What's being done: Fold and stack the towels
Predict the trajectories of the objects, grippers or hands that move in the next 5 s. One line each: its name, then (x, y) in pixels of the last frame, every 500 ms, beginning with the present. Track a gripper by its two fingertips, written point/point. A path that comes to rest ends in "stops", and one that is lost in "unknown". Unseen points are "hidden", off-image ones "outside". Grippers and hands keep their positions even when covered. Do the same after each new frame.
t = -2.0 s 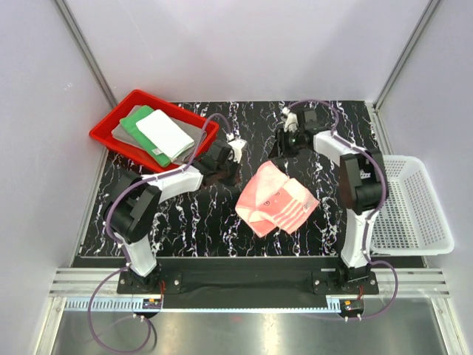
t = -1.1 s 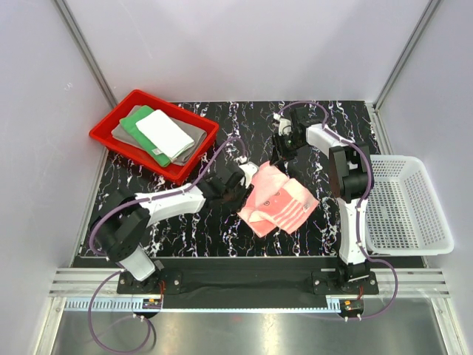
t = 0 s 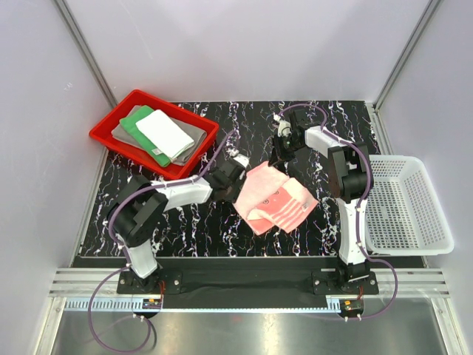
pink rabbit towel: (274, 200) (272, 199) (269, 197) (268, 196) (282, 148) (301, 201) (290, 197) (265, 177) (265, 178) (266, 189) (268, 198)
robot's left gripper: (223, 190)/(234, 195) (220, 188)/(232, 191) (219, 190)/(228, 192) (225, 189)/(225, 189) (241, 137)/(241, 137) (266, 174)/(266, 174) (246, 131)/(246, 131) (239, 128)/(239, 128) (237, 137)/(237, 137) (238, 171)/(238, 171) (238, 197)/(239, 198)
robot's right gripper: (270, 166)/(271, 166) (268, 166)/(271, 166) (266, 165)/(271, 164) (273, 165)/(273, 165) (315, 111)/(315, 111) (352, 152)/(352, 152) (328, 122)/(328, 122) (292, 124)/(292, 124) (293, 131)/(293, 131) (296, 166)/(296, 166) (300, 200)/(300, 200)

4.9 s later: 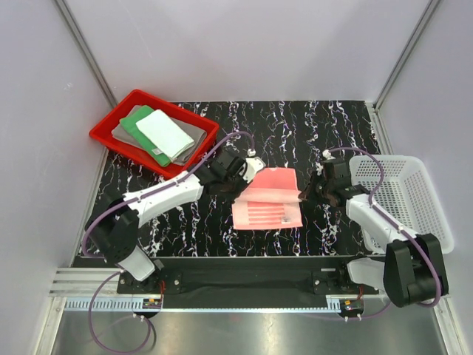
robot's left gripper: (238, 195)/(238, 195) (228, 210)/(236, 219) (225, 207)/(237, 211) (227, 218)/(236, 219) (233, 220)/(233, 220) (233, 221)/(233, 221) (233, 221)/(233, 221) (233, 221)/(233, 221) (234, 222)/(234, 222) (234, 221)/(234, 221) (238, 214)/(238, 214)
robot's right gripper: (300, 196)/(300, 196) (298, 202)/(302, 204) (295, 206)/(300, 208) (297, 219)/(301, 221) (297, 218)/(300, 219) (297, 218)/(300, 219) (297, 217)/(300, 219) (296, 219)/(300, 221) (296, 220)/(300, 222) (297, 221)/(297, 221) (304, 213)/(304, 213)

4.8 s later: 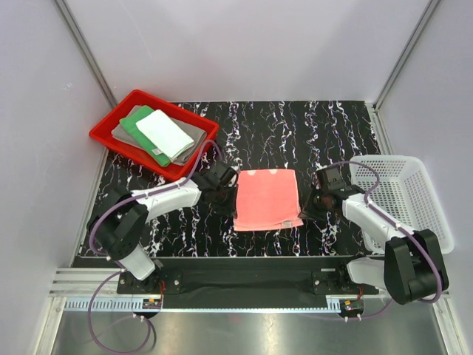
robot's left gripper: (236, 216)/(236, 216) (238, 224)/(238, 224) (235, 227)/(242, 227) (233, 197)/(244, 198) (230, 181)/(236, 182) (225, 173)/(231, 174) (224, 167)/(232, 169) (233, 169)/(240, 173) (235, 176)/(240, 179) (237, 177)/(237, 177) (237, 176)/(237, 176)
robot's right gripper: (300, 216)/(300, 216) (306, 221)/(306, 221) (307, 224)/(307, 224) (304, 216)/(307, 218) (293, 219)/(296, 221) (290, 203)/(294, 205) (288, 167)/(295, 169) (289, 169)/(296, 168) (292, 174)/(294, 174) stops

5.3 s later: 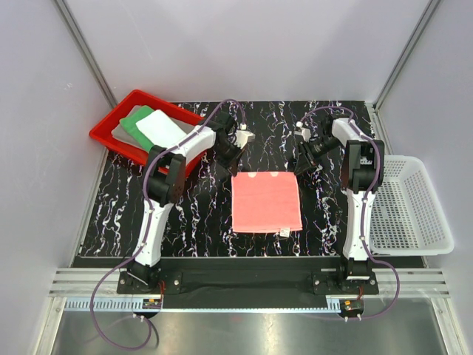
pink rabbit towel: (266, 202) (265, 201) (266, 191) (264, 185) (262, 188) (262, 195) (262, 198) (263, 201) stops
robot's left gripper: (235, 175)/(235, 175) (235, 174)/(235, 174) (234, 165)/(234, 165) (231, 151)/(231, 151) (229, 173)/(229, 173) (231, 182)/(231, 182) (229, 195)/(229, 195) (223, 199)/(227, 203) (223, 200)/(232, 203) (223, 211)/(226, 211) (221, 201)/(231, 201)
robot's right gripper: (295, 174)/(297, 174) (290, 175)/(291, 175) (291, 165)/(291, 165) (293, 158)/(293, 158) (293, 172)/(293, 172) (294, 188)/(294, 188) (295, 200)/(295, 200) (291, 204)/(295, 200) (288, 195)/(293, 195) (291, 201)/(298, 202) (292, 213)/(298, 216)

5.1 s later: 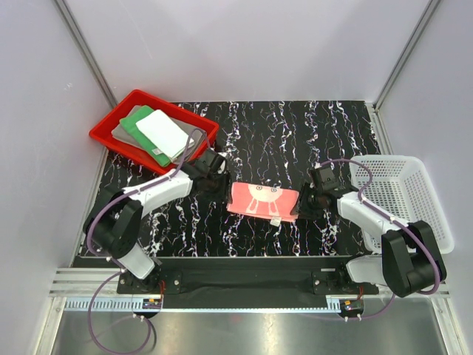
robot's left gripper: (222, 201)/(232, 201) (228, 206)/(229, 206) (224, 205)/(231, 205) (224, 206)/(232, 207) (225, 210)/(232, 210) (229, 210)/(229, 210) (225, 199)/(225, 199) (223, 206)/(223, 206) (222, 206)/(222, 206) (221, 205)/(221, 205) (220, 184)/(231, 185)
robot's right gripper: (291, 213)/(298, 216) (291, 212)/(298, 215) (293, 211)/(293, 211) (293, 213)/(293, 213) (293, 213)/(293, 213) (293, 214)/(293, 214) (292, 218)/(292, 218) (284, 228)/(285, 228) (281, 214)/(282, 214) (278, 225)/(278, 225) (280, 220)/(282, 221)

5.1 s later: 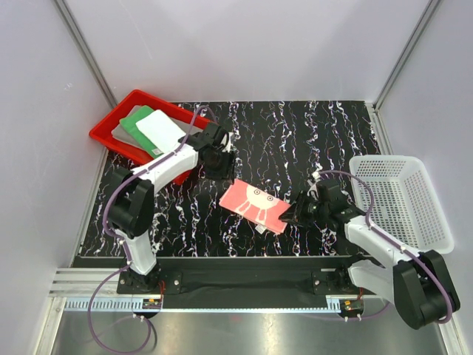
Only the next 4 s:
pink rabbit towel: (256, 206) (256, 206) (256, 206) (256, 206) (256, 205) (227, 182) (178, 143) (166, 137) (165, 136)
robot's left gripper: (222, 182)/(233, 183) (226, 196)/(236, 197) (225, 189)/(236, 191) (227, 194)/(237, 195) (236, 199)/(236, 199) (209, 168)/(209, 168) (156, 124)/(156, 125) (122, 107)/(144, 115) (177, 120)/(203, 126)
robot's right gripper: (280, 218)/(282, 219) (280, 211)/(282, 212) (280, 211)/(283, 212) (281, 211)/(283, 212) (281, 211)/(284, 212) (280, 208)/(283, 209) (278, 203)/(281, 204) (275, 197)/(278, 197) (272, 167)/(291, 170)

